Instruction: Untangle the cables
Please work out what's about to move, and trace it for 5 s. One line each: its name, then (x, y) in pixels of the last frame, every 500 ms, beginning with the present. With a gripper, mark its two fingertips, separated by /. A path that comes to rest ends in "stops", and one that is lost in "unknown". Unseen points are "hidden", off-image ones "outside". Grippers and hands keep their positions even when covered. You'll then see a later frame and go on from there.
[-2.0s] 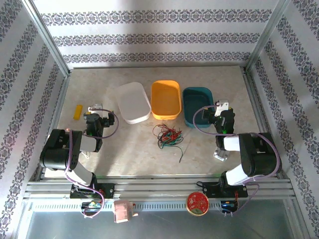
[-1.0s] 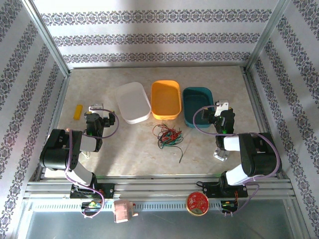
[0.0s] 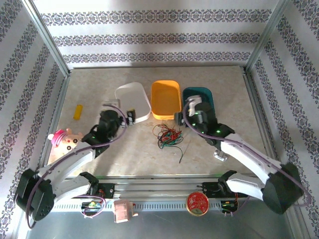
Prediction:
black cable: (171, 143) (171, 143) (171, 143) (171, 143) (171, 143) (171, 143) (170, 142) (166, 138) (161, 126) (155, 112) (137, 97)
red cable: (164, 132) (165, 132) (166, 132) (167, 132) (167, 132) (167, 132) (167, 132) (167, 131) (169, 129) (172, 127) (171, 127)
robot's left gripper: (112, 110)/(130, 110) (142, 132)/(157, 138) (150, 133)/(165, 139) (157, 126)/(170, 132) (163, 123)/(173, 128) (165, 128)/(168, 129) (167, 125)/(167, 125) (161, 109)/(161, 109) (148, 88)/(148, 88) (132, 69)/(132, 69) (101, 38)/(101, 38)
robot's right gripper: (177, 113)/(189, 111) (168, 129)/(172, 127) (170, 133)/(173, 132) (175, 132)/(179, 131) (178, 131)/(182, 131) (180, 130)/(184, 130) (170, 135)/(178, 134) (171, 135)/(180, 136) (174, 136)/(183, 137) (176, 136)/(185, 138) (178, 136)/(187, 138)

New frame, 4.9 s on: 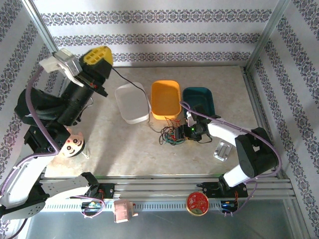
black cable: (143, 102) (116, 76) (131, 71) (129, 89) (133, 101) stops
robot's left gripper: (109, 49)/(109, 49) (109, 10)/(109, 10) (105, 14)/(105, 14) (116, 43)/(116, 43) (122, 76)/(122, 76) (124, 93)/(124, 93) (121, 84)/(136, 84) (152, 127)/(164, 134) (157, 132)/(167, 138) (162, 137)/(163, 137) (161, 125)/(161, 125)
robot's right gripper: (177, 136)/(187, 138) (177, 134)/(187, 135) (174, 130)/(184, 131) (175, 131)/(184, 132) stops

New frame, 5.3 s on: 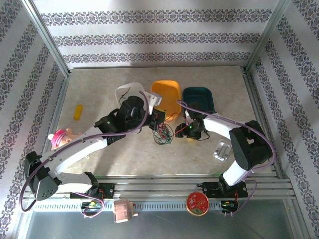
black cable: (160, 129) (167, 129) (171, 130) (170, 131) (165, 125) (153, 101) (138, 94) (134, 103) (135, 108) stops
black cable: (162, 135) (171, 137) (176, 139) (176, 141) (177, 142) (177, 142) (178, 142) (179, 142) (179, 142) (180, 142) (182, 138)
black cable: (163, 135) (172, 137) (177, 138) (178, 139) (178, 139) (178, 139) (179, 139) stops
red cable: (169, 124) (175, 126) (179, 129) (177, 134) (176, 134) (177, 133) stops
bundle of red cables: (167, 132) (175, 131) (180, 132) (179, 135) (178, 136) (180, 136) stops
bundle of green cables: (164, 136) (173, 139) (179, 141) (179, 142) (180, 142) (181, 141) (183, 142) stops
robot's left gripper: (166, 114)/(166, 114) (166, 111)/(166, 111) (164, 121)/(164, 121) (163, 123)/(163, 123) (161, 122)/(161, 122) (141, 95)/(141, 95) (125, 79)/(125, 79) (125, 97)/(140, 97) (140, 106)/(156, 110) (162, 130)/(173, 136) (170, 128)/(180, 133)
robot's right gripper: (177, 136)/(187, 137) (183, 134)/(194, 135) (194, 127)/(208, 128) (178, 137)/(190, 135) (177, 142)/(184, 141) (178, 141)/(185, 141) (179, 141)/(188, 141) (181, 139)/(190, 139) (185, 134)/(194, 135) (187, 135)/(191, 135) (187, 135)/(187, 135)

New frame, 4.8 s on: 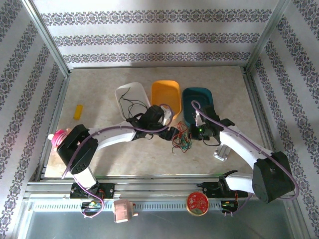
black cable: (180, 142) (185, 133) (192, 118) (189, 99) (161, 91) (138, 93) (133, 100) (135, 102) (137, 104) stops
black cable: (182, 140) (179, 139) (176, 140) (173, 146) (172, 150) stops
red cable: (179, 135) (178, 133) (174, 133) (166, 135) (160, 144) (157, 151) stops
bundle of red cables: (182, 138) (181, 136) (177, 136) (170, 139) (164, 141) stops
bundle of green cables: (185, 142) (183, 139) (179, 139) (174, 144) (172, 147) stops
robot's left gripper: (167, 128)/(177, 134) (175, 130)/(176, 131) (167, 136)/(167, 136) (159, 139)/(159, 139) (131, 125)/(144, 123) (93, 126)/(108, 117) (96, 126)/(111, 119) (104, 122)/(119, 116) (127, 120)/(143, 121) (148, 131)/(161, 136) (153, 138)/(164, 143)
robot's right gripper: (188, 135)/(188, 135) (186, 131)/(186, 131) (201, 109)/(201, 109) (212, 85)/(212, 85) (163, 80)/(163, 80) (138, 79)/(138, 79) (138, 90)/(138, 90) (138, 95)/(145, 95) (156, 92)/(166, 91) (174, 143)/(183, 142) (180, 149)/(188, 149)

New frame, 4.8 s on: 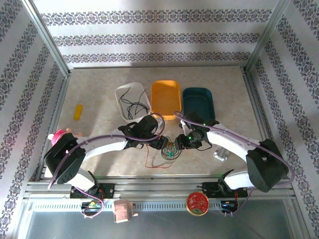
black cable: (171, 150) (172, 149) (184, 141) (212, 126) (202, 106) (180, 99) (164, 106) (165, 113) (138, 106) stops
red cable: (157, 151) (157, 152) (162, 152) stops
bundle of green cables: (169, 148) (171, 148) (173, 143) (172, 140) stops
robot's left gripper: (153, 136)/(165, 142) (154, 137)/(163, 142) (153, 140)/(156, 141) (154, 140)/(154, 140) (150, 138)/(156, 140) (131, 112)/(148, 113) (146, 112)/(160, 121) (160, 120)/(160, 120) (139, 93)/(139, 93) (131, 97)/(140, 98) (135, 95)/(153, 100)
robot's right gripper: (177, 147)/(186, 146) (182, 151)/(187, 149) (198, 139)/(198, 139) (229, 118)/(229, 118) (228, 98)/(228, 98) (186, 86)/(186, 86) (175, 93)/(175, 93) (172, 97)/(172, 97) (175, 98)/(183, 102) (177, 101)/(186, 104) (174, 119)/(184, 120)

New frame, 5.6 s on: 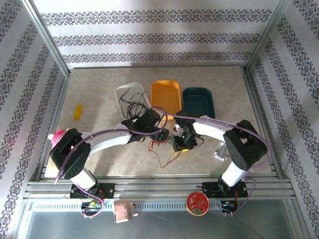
red cable: (163, 151) (176, 138) (192, 121) (214, 100) (222, 85) (221, 75) (220, 65) (208, 82) (196, 103) (194, 104) (193, 105)
bundle of red cables: (159, 138) (161, 140) (162, 142) (163, 144) (163, 145) (162, 147) (162, 149) stops
robot's left gripper: (150, 126)/(165, 133) (160, 131)/(169, 136) (159, 130)/(169, 135) (156, 132)/(167, 137) (153, 132)/(166, 138) (150, 120)/(166, 127) (146, 119)/(163, 125) (146, 119)/(163, 126) (146, 121)/(162, 127) stops
robot's right gripper: (177, 151)/(182, 150) (185, 138)/(185, 138) (221, 100)/(221, 100) (252, 70)/(252, 70) (247, 41)/(247, 41) (233, 45)/(233, 45) (239, 31)/(239, 31) (233, 39)/(233, 39) (212, 102)/(212, 102) (208, 110)/(208, 110) (201, 107)/(210, 109)

